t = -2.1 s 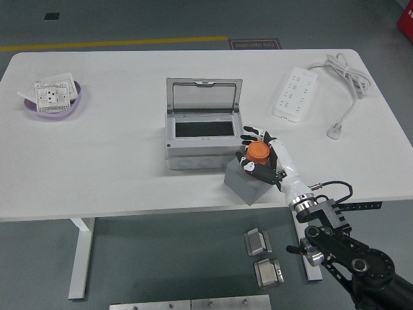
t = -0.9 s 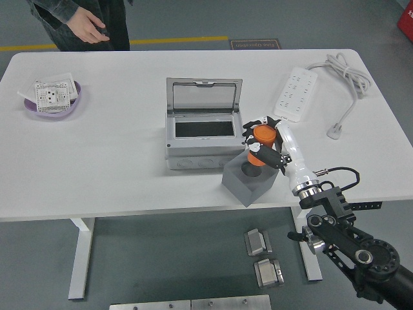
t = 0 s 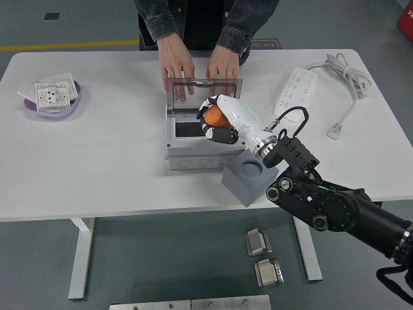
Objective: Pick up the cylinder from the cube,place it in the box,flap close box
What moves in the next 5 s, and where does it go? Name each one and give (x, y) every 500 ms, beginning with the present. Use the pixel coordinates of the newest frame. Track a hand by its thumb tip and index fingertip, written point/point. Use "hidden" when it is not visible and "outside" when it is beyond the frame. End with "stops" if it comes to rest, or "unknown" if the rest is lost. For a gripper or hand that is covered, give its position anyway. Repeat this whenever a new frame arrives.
orange cylinder: (221, 120) (212, 111) (211, 116) (209, 123) (207, 130) stops
transparent hinged box lid: (204, 96) (204, 96) (204, 96) (204, 96) (204, 96) (204, 96) (204, 96) (204, 96) (204, 99) (204, 106) (204, 115)
white and black robot hand: (204, 127)/(197, 116) (196, 120)/(189, 107) (195, 126)/(188, 115) (193, 131)/(186, 114) (192, 135)/(186, 105) (197, 123)/(191, 86) (185, 92)/(183, 55) (192, 98)/(192, 64) (190, 112)/(189, 77) (179, 129)/(175, 91) (175, 143)/(170, 106)
human hand on the left: (192, 90)/(183, 101) (194, 89)/(183, 105) (193, 90)/(183, 106) (192, 90)/(184, 106) (192, 89)/(184, 105) (191, 88)/(183, 106) (191, 87)/(183, 106) (191, 87)/(183, 106) (193, 79)/(186, 98) (195, 68)/(191, 84) outside
human hand on the right: (208, 77)/(212, 96) (210, 77)/(214, 96) (210, 75)/(214, 96) (211, 74)/(215, 96) (212, 74)/(215, 97) (212, 73)/(215, 99) (213, 73)/(215, 104) (213, 74)/(215, 104) (211, 76)/(214, 101) (206, 80)/(212, 98) (200, 94)/(216, 99)

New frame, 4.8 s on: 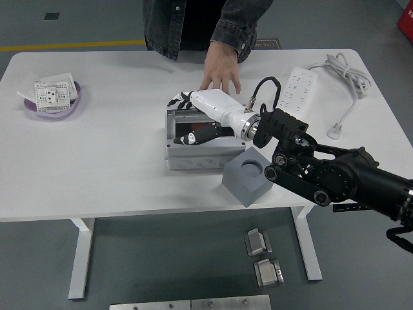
transparent hinged box lid: (204, 115) (204, 116) (204, 122) stops
white and black robot hand: (174, 141)/(168, 105) (176, 146)/(172, 108) (182, 144)/(181, 107) (200, 135)/(202, 97) (260, 104)/(267, 73) (321, 70)/(330, 49) (344, 53)/(350, 37) (339, 59)/(344, 42) (337, 69)/(341, 52) (339, 71)/(342, 56) (338, 74)/(341, 59)
human hand on the right: (200, 92)/(216, 98) (200, 98)/(216, 101) (200, 99)/(217, 102) (199, 104)/(217, 102) outside outside outside outside outside outside outside

